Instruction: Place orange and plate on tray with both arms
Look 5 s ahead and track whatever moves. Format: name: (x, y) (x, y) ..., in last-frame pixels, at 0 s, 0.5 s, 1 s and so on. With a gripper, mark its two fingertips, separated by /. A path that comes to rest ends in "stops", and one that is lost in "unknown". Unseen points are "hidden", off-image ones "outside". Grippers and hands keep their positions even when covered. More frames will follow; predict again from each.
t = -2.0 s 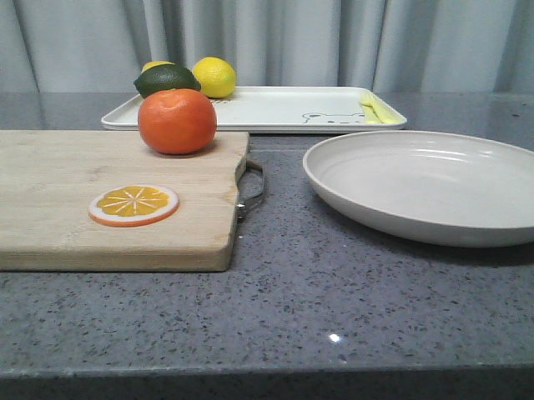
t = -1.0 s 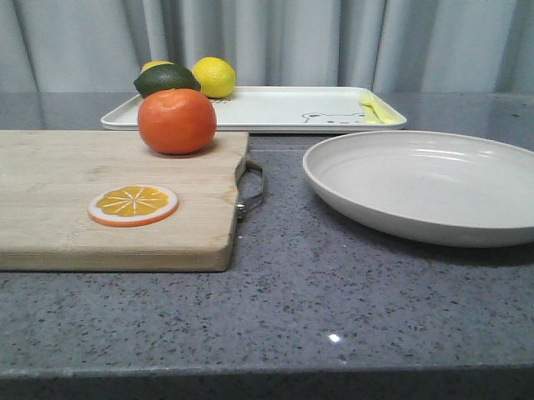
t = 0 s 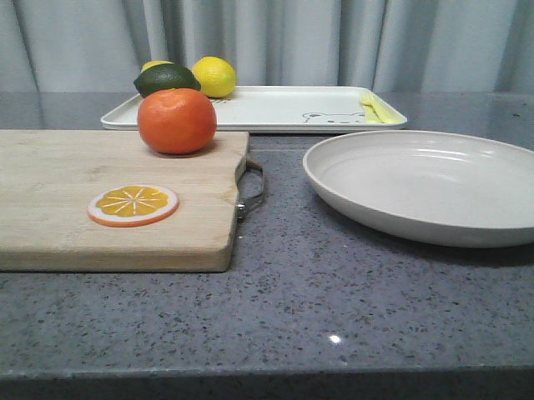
whole orange: (177, 121) (177, 121) (177, 121) (177, 121) (177, 121) (177, 121) (177, 121) (186, 120) (266, 107) (346, 94) (427, 130)
robot's left gripper: outside outside outside outside outside (45, 27)/(101, 14) (155, 76)/(207, 67) (164, 120)/(215, 113) (169, 120)/(213, 114) (291, 62)/(342, 54) (426, 125)/(493, 126)

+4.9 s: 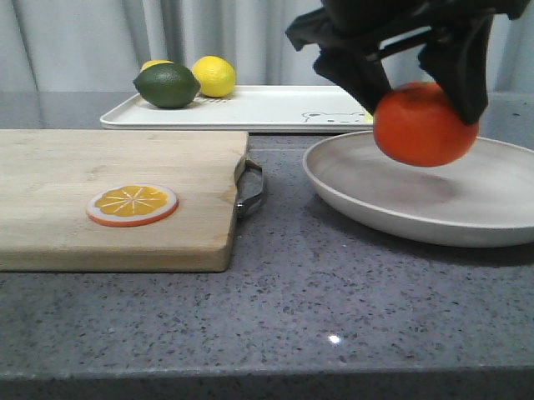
whole orange: (426, 124) (434, 153) (432, 160) stops
robot's left gripper: (413, 114)/(479, 114) (427, 145)/(493, 149) (420, 150)/(498, 156) (424, 98)/(509, 97) (357, 9)/(395, 1) outside outside outside stops

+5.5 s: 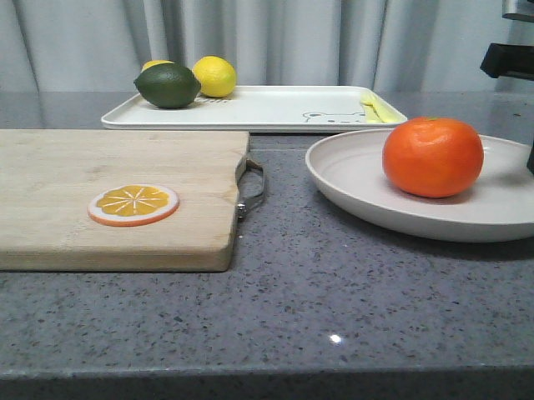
whole orange: (433, 157) (384, 88) (338, 44) (292, 55) (284, 77) (282, 85) (275, 92) stops
round white plate: (438, 183) (390, 111) (344, 63) (295, 70) (286, 88) (284, 95) (283, 102) stops
robot's right gripper: outside (516, 115)/(521, 116) (437, 60)/(440, 61) (373, 71)/(375, 72) (358, 96)/(360, 97) (354, 102)/(359, 104) (353, 81)/(365, 86) (368, 43)/(368, 43) outside outside outside

